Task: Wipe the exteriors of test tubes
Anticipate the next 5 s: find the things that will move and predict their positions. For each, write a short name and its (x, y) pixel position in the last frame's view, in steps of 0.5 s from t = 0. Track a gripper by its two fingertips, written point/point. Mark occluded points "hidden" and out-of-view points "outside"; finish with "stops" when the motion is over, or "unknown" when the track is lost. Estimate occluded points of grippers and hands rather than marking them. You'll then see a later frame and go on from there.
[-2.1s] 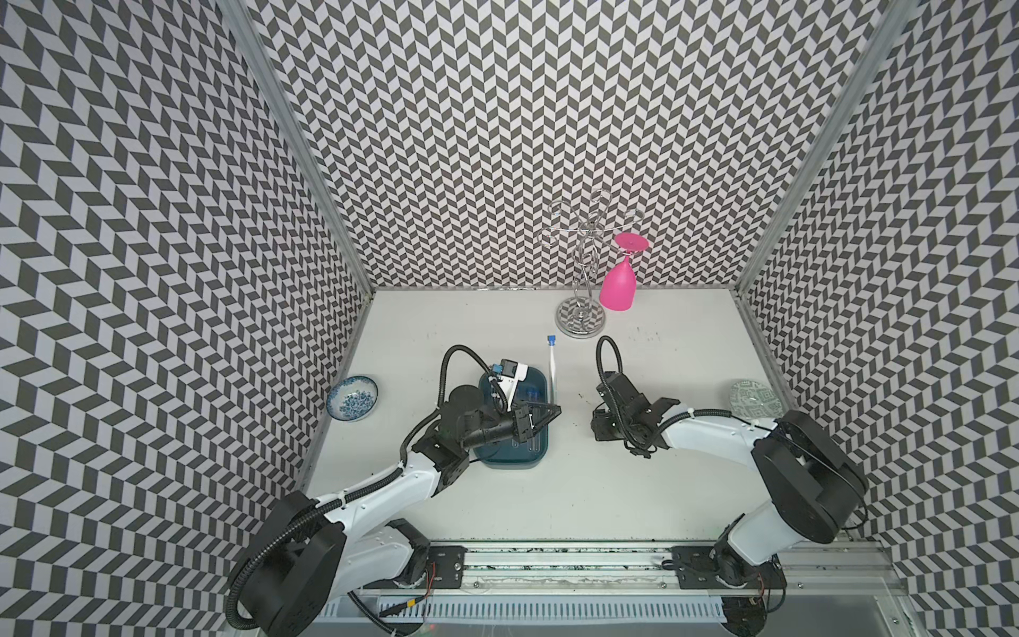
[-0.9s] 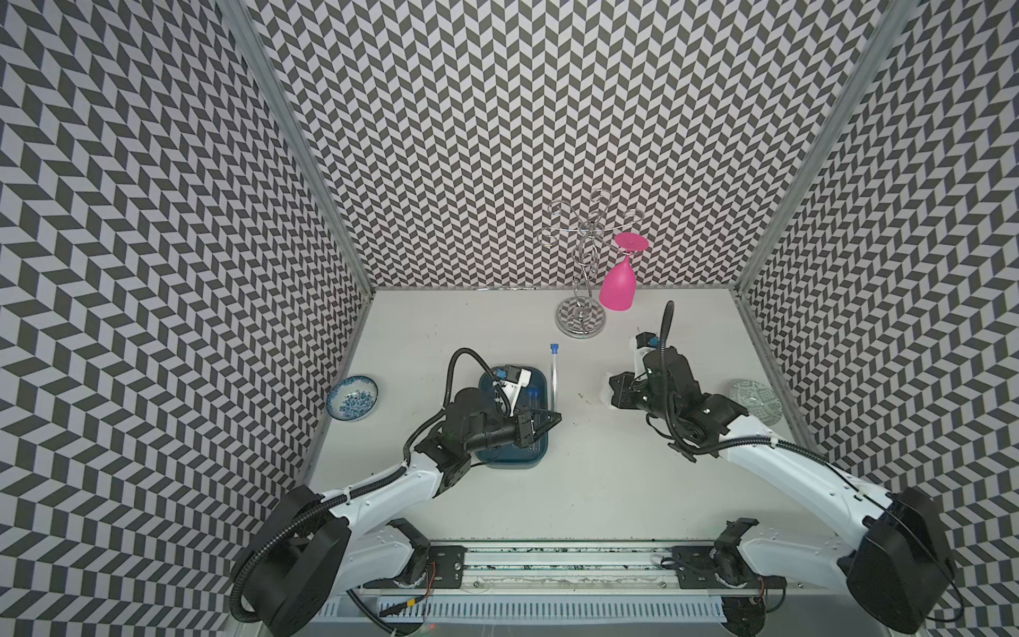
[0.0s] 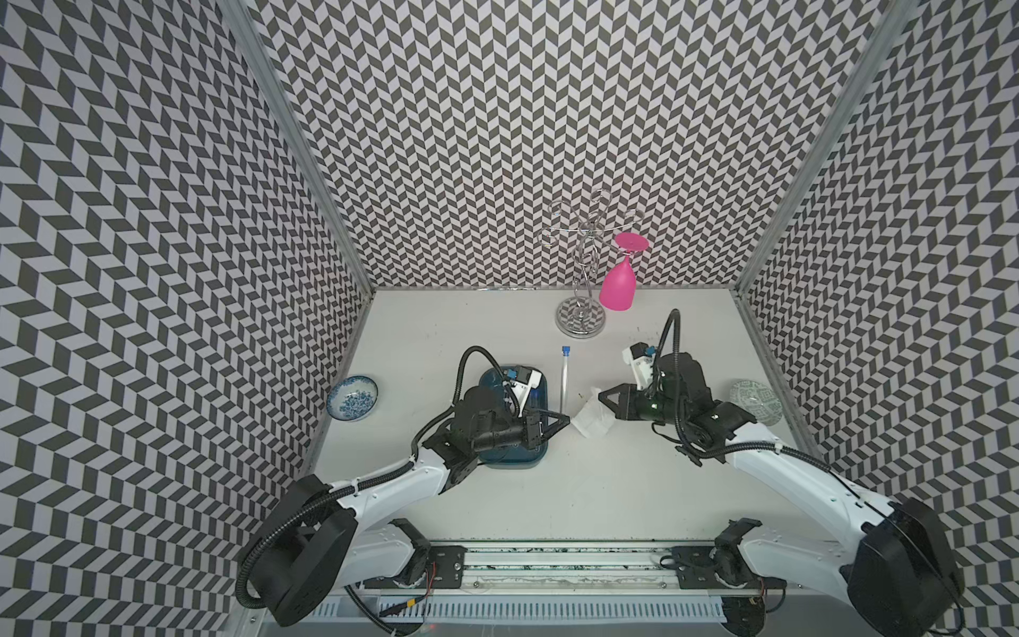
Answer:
clear test tube with blue cap: (564, 387) (578, 389) (586, 391) (590, 391) (588, 389) (585, 387) (582, 387) (577, 390) (572, 393) stops
white wipe: (592, 417) (591, 390) (586, 391) (583, 393) (584, 396) (581, 394) (577, 396) (572, 402) (568, 407) (564, 403) (561, 398)
robot's left gripper: (567, 420)/(569, 420) (580, 421)/(582, 422) (589, 426)/(591, 427) (590, 425)/(592, 426) (589, 423)/(591, 424) (588, 423)/(590, 423) (586, 416)/(587, 417) (583, 418)/(585, 418) (575, 425)/(577, 425) stops
robot's right gripper: (598, 397)/(600, 397) (587, 376)/(588, 376) (575, 379)/(577, 379) (572, 372)/(581, 371) (585, 386)/(595, 385) (578, 390)/(583, 390) (579, 366)/(584, 366) (579, 351)/(584, 351) (567, 407)/(571, 407) (566, 368)/(571, 368) (565, 372)/(570, 371)

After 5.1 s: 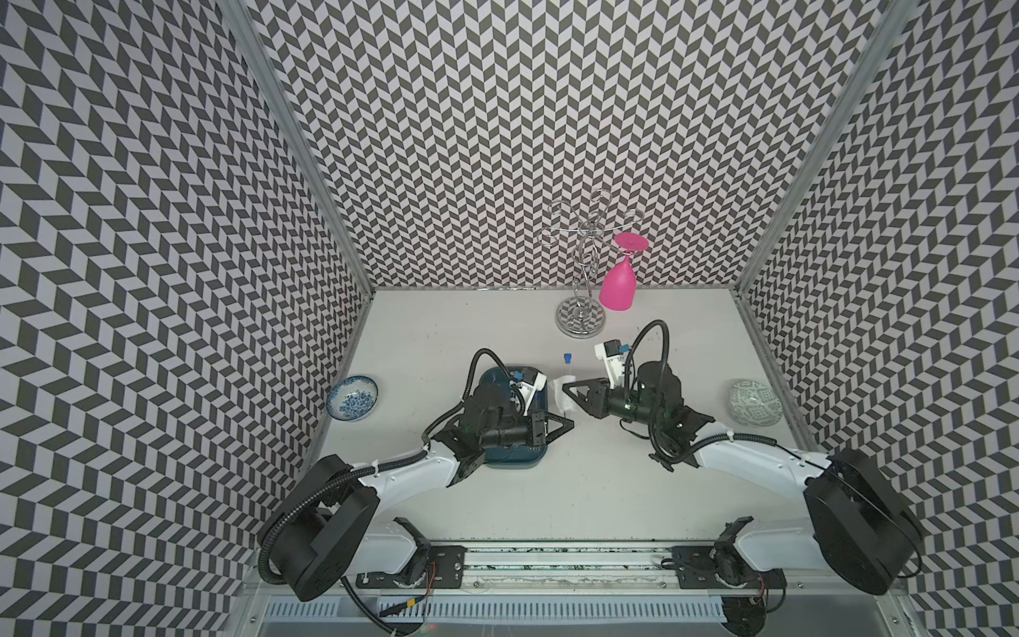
clear test tube with blue cap: (567, 393) (565, 389) (566, 397) (565, 396) (562, 389) (562, 399) (560, 408) (558, 408) (556, 402) (556, 414) (551, 410)
white wipe: (560, 397) (560, 397) (560, 399) (559, 403) (556, 408) (559, 420) (557, 430) (555, 428) (550, 412) (551, 432) (546, 424)
robot's left gripper: (572, 425)/(573, 425) (572, 420)/(573, 420) (571, 420)/(573, 420) (569, 430)/(571, 430) (566, 422)/(571, 423) (549, 384)/(557, 387) (558, 389)/(564, 390) (563, 385)/(565, 386) (562, 378)/(564, 378) (559, 390)/(560, 390) (551, 378)/(553, 378)
robot's right gripper: (562, 388)/(566, 387) (555, 385)/(559, 384) (555, 366)/(558, 366) (551, 411)/(554, 410) (548, 402)/(551, 401) (552, 414)/(555, 414) (548, 423)/(551, 423) (546, 425)/(549, 424) (544, 397)/(548, 396) (543, 422)/(546, 420) (537, 408)/(540, 407)

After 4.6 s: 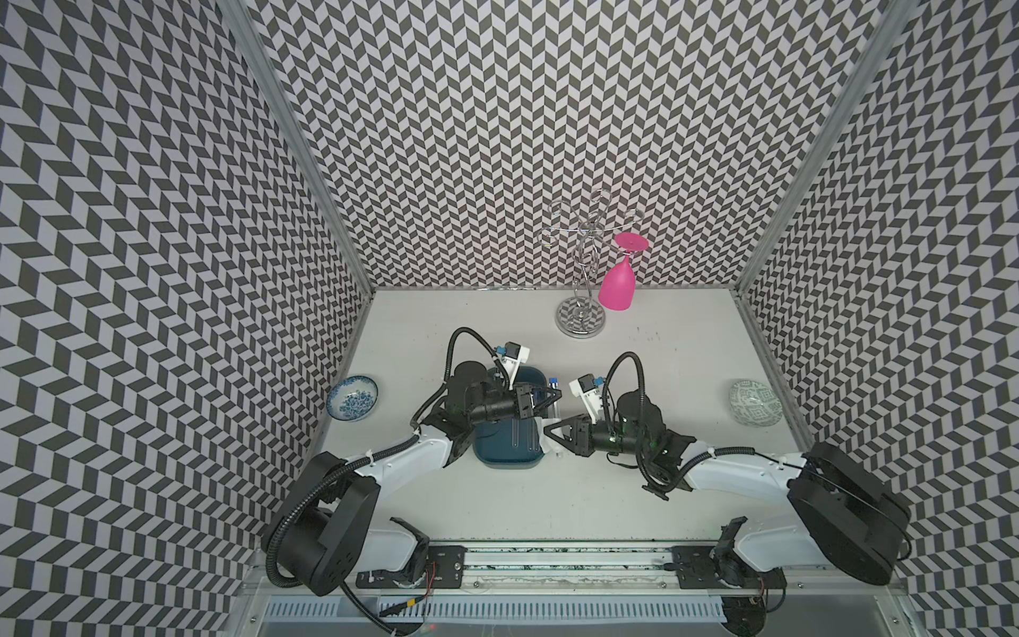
clear test tube with blue cap: (556, 417) (550, 409) (545, 404) (543, 404) (548, 414) (543, 408) (543, 406) (538, 405) (528, 401) (515, 405) (511, 410)
white wipe: (551, 438) (544, 421) (538, 421) (535, 423) (540, 423) (537, 416) (536, 426) (546, 437) (559, 445) (590, 424) (599, 426)
robot's left gripper: (557, 392)/(559, 392) (550, 376)/(552, 376) (549, 384)/(550, 384) (545, 375)/(547, 375) (550, 392)/(551, 392) (544, 382)/(546, 382) (544, 381)/(546, 381) (538, 377)/(540, 377) (528, 373)/(530, 373) (512, 378)/(515, 378) (509, 393)/(513, 392)
robot's right gripper: (544, 432)/(546, 430) (536, 398)/(539, 397) (538, 446)/(541, 444) (530, 397)/(533, 396) (537, 419)/(539, 418) (530, 407)/(533, 406) (531, 406)/(534, 404) (544, 475)/(548, 474) (555, 461)/(558, 459) (596, 419)/(599, 419) (599, 425)/(602, 425)

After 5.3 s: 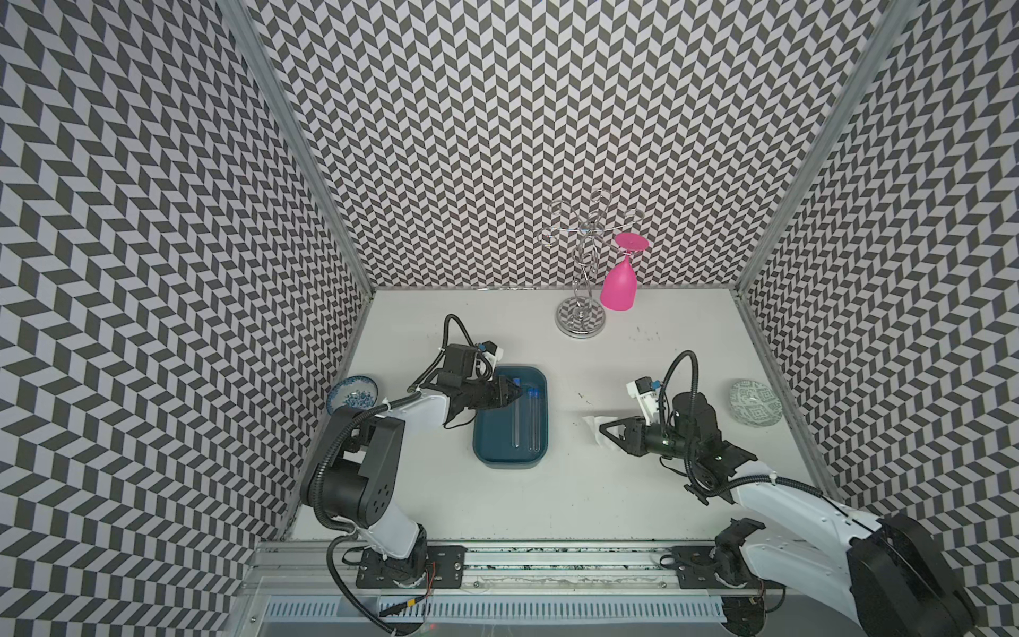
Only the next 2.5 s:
robot's left gripper: (518, 393)/(522, 392) (524, 400)/(529, 399) (522, 387)/(529, 386) (503, 362)/(516, 361) (419, 357)/(453, 345) (410, 377)/(447, 371)
robot's right gripper: (600, 428)/(603, 427) (601, 429)/(604, 428) (597, 420)/(601, 420) (588, 408)/(604, 411) (616, 361)/(651, 359) (651, 381)/(693, 380)

